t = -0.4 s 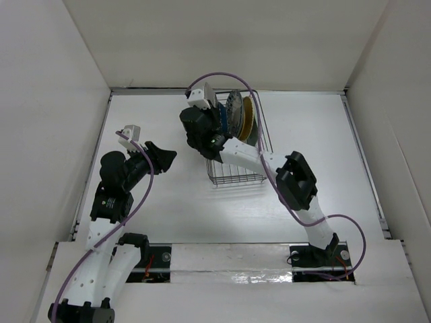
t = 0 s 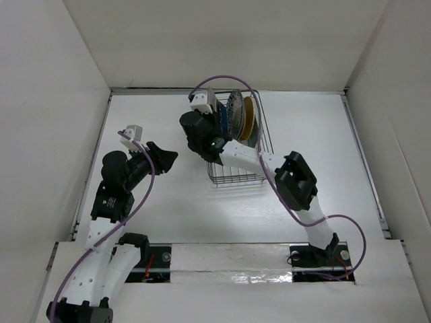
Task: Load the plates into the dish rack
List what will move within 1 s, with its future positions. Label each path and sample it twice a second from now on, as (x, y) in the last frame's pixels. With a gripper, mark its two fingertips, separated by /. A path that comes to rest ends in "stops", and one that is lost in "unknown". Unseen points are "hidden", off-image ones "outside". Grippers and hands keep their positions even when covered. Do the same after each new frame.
robot's right gripper: (216, 112)/(217, 112) (221, 115)/(222, 115) (215, 108)/(231, 109)

